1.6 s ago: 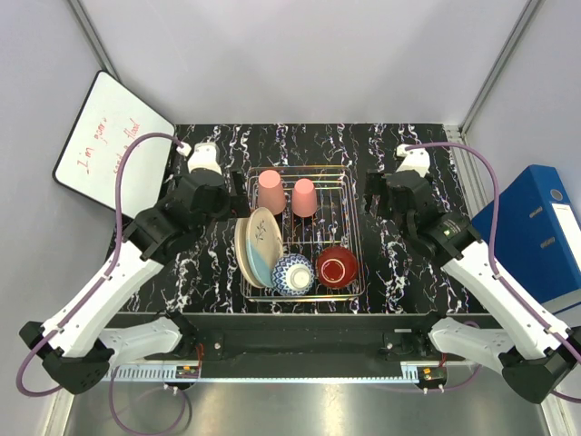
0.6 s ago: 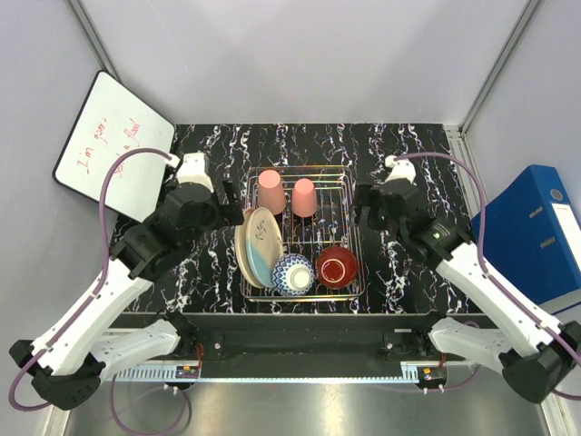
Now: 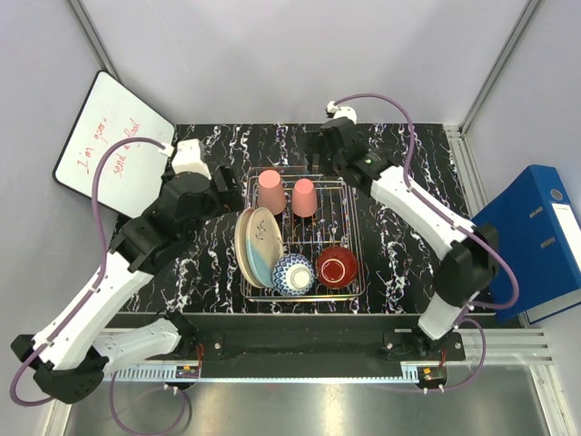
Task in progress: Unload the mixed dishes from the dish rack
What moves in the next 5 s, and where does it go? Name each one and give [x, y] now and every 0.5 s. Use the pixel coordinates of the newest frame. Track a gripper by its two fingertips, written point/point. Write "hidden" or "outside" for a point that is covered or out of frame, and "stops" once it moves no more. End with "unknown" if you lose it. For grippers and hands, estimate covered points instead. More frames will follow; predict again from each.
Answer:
short pink cup: [304, 198] [304, 198] [304, 198] [306, 194] [314, 173] [319, 169] [309, 169] [270, 167] [157, 146] [177, 213] [175, 227]
robot's left gripper: [203, 191]/[240, 186] [200, 199]/[236, 194] [202, 204]/[237, 199] [203, 205]/[238, 199] [227, 185]/[255, 181] [284, 161]/[287, 162] [301, 170]/[300, 174] [284, 167]/[285, 167] [172, 149]/[174, 148] [186, 206]/[187, 205] [188, 226]/[190, 225]
robot's right gripper: [308, 164]/[339, 163] [298, 182]/[326, 179] [295, 192]/[321, 189] [297, 189]/[317, 187] [340, 140]/[354, 144] [331, 157]/[332, 163] [314, 159]/[313, 162] [315, 158]/[325, 164] [366, 170]/[392, 182] [363, 197]/[389, 207] [357, 202]/[384, 212]

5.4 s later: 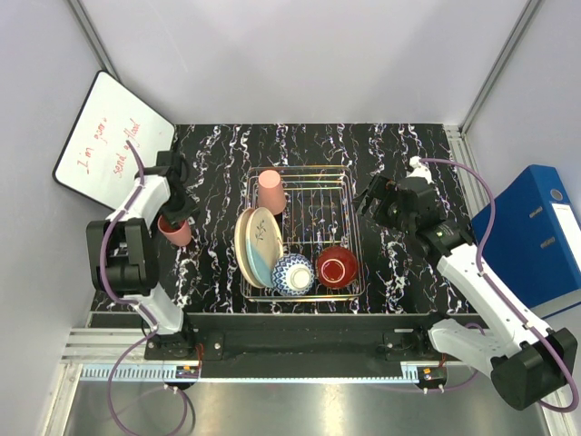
tall pink cup: [271, 193] [271, 193] [271, 193] [271, 193] [274, 192] [284, 189] [327, 148] [303, 170] [306, 165] [291, 175] [254, 142]
robot's left gripper: [181, 229]/[194, 221] [175, 182]/[198, 167] [192, 184]/[219, 172] [198, 193]/[225, 182] [200, 197]/[227, 186] [200, 196]/[227, 186] [241, 167]/[258, 162] [271, 166]/[269, 168] [271, 169]/[271, 172] [288, 181]/[288, 182] [274, 160]/[274, 160]
robot's right gripper: [354, 201]/[381, 211] [344, 188]/[371, 197] [277, 161]/[306, 160] [260, 178]/[288, 172] [265, 184]/[284, 179] [278, 179]/[298, 175] [338, 144]/[351, 147] [324, 159]/[325, 164] [328, 156]/[328, 158] [312, 164]/[312, 167] [320, 160]/[330, 165]

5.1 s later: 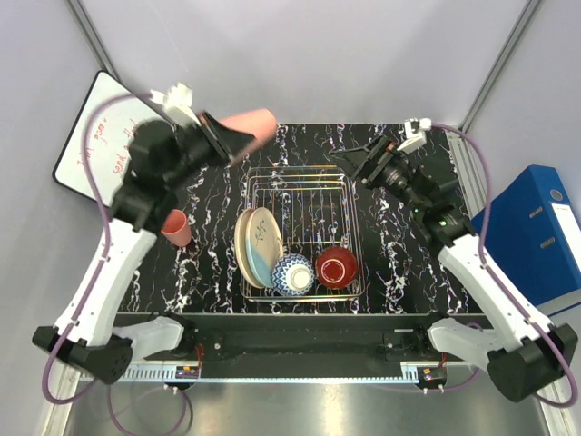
tall pink cup: [244, 134] [164, 159] [173, 171] [174, 186] stops
robot's left gripper: [253, 135]/[254, 135] [172, 163]/[174, 162] [184, 172]/[186, 171] [187, 189]/[188, 188] [180, 196]/[191, 191] [168, 176]/[187, 166] [171, 134]/[198, 119] [212, 169]/[247, 160] [217, 199]/[249, 189] [227, 193]/[252, 183] [233, 203]/[256, 195]
robot's right gripper: [330, 154]/[345, 160] [353, 179]/[378, 188] [351, 192]/[376, 201] [348, 196]/[373, 204] [346, 195]/[372, 204] [346, 195]/[372, 204] [349, 195]/[375, 204] [370, 189]/[399, 200] [364, 207]/[393, 214] [354, 205]/[382, 211] [352, 207]/[371, 210]

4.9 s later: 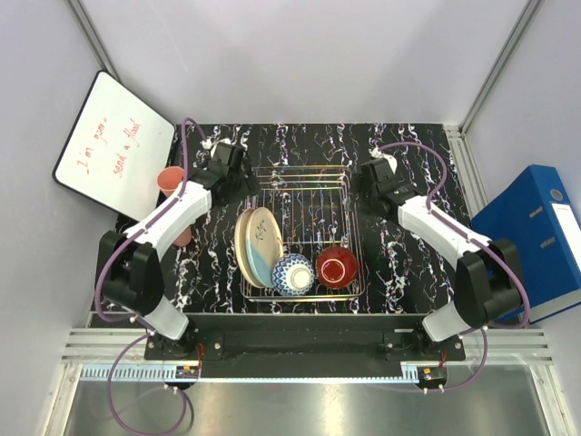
wire dish rack: [302, 233] [302, 233] [302, 230] [301, 198] [300, 179] [300, 170] stops
cream and blue plate: [264, 247] [264, 247] [265, 244] [266, 208] [266, 187] [266, 176] stops
cream and pink plate: [253, 248] [253, 248] [254, 245] [257, 208] [257, 188] [259, 177] stops
blue and white patterned bowl: [293, 274] [293, 274] [294, 272] [292, 234] [291, 212] [290, 201] stops
red bowl: [336, 267] [336, 267] [337, 264] [334, 227] [332, 207] [330, 196] stops
robot's left gripper: [233, 200]/[256, 191] [245, 203]/[251, 201] [248, 201]/[248, 201] [249, 172]/[249, 172] [251, 143]/[251, 143] [232, 155]/[254, 145] [214, 118]/[241, 103] [225, 155]/[258, 146] [211, 180]/[244, 173] [209, 159]/[236, 150] [242, 152]/[264, 147]
robot's right gripper: [350, 206]/[374, 210] [355, 207]/[355, 207] [354, 204]/[354, 204] [351, 176]/[351, 176] [347, 148]/[347, 148] [338, 153]/[356, 164] [345, 123]/[367, 137] [334, 155]/[360, 163] [347, 199]/[374, 203] [346, 206]/[373, 209] [342, 207]/[370, 210]

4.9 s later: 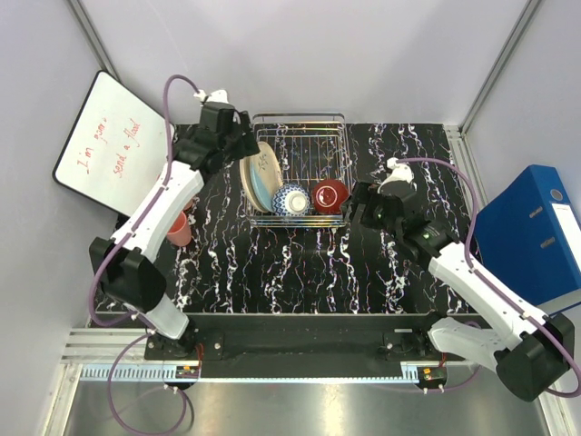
cream and blue plate: [266, 176] [266, 176] [266, 176] [267, 175] [267, 174] [260, 137] [284, 147] [305, 167] [305, 164] [302, 162] [305, 170]
robot's left gripper: [231, 151]/[255, 144] [247, 154]/[269, 151] [249, 167]/[270, 165] [261, 166]/[264, 166] [259, 165]/[262, 165] [249, 127]/[252, 127] [259, 124]/[262, 123] [277, 163]/[278, 162] [276, 157]/[277, 156] [274, 159]/[274, 158] [282, 158]/[286, 148]
robot's right gripper: [342, 206]/[370, 210] [342, 209]/[369, 213] [342, 212]/[369, 215] [342, 213]/[370, 216] [342, 213]/[369, 217] [343, 209]/[370, 213] [352, 192]/[380, 198] [367, 176]/[390, 183] [335, 171]/[352, 176] [330, 164]/[331, 164] [334, 170]/[334, 170]

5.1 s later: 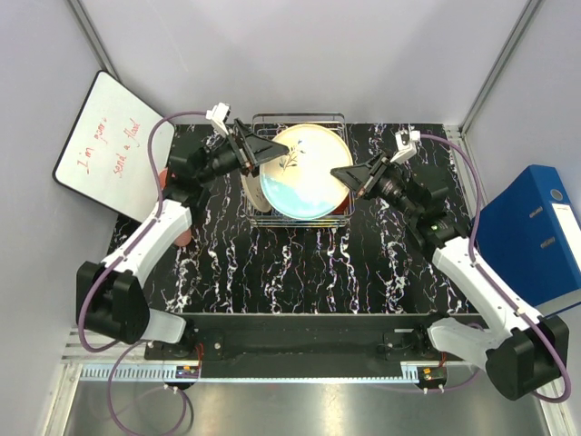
cream and blue plate: [306, 172] [371, 150] [409, 136] [400, 142] [395, 151] [395, 152] [395, 151] [395, 153] [392, 163] [391, 169] [390, 172]
robot's left gripper: [283, 158]/[287, 147] [228, 135]/[232, 118] [226, 169]/[237, 156] [234, 191]/[246, 176] [240, 204]/[253, 188] [243, 207]/[256, 192] [251, 218]/[266, 202] [255, 221]/[271, 206] [258, 224]/[274, 209] [261, 225]/[277, 210] [258, 227]/[276, 213]
robot's right gripper: [335, 171]/[335, 172] [378, 169]/[379, 170] [429, 145]/[429, 147] [419, 146]/[419, 148] [412, 155]/[413, 156] [413, 159]/[413, 160] [412, 158]/[413, 160] [410, 164]/[412, 167] [408, 171]/[410, 177] [404, 184]/[409, 194] [405, 196]/[417, 215]

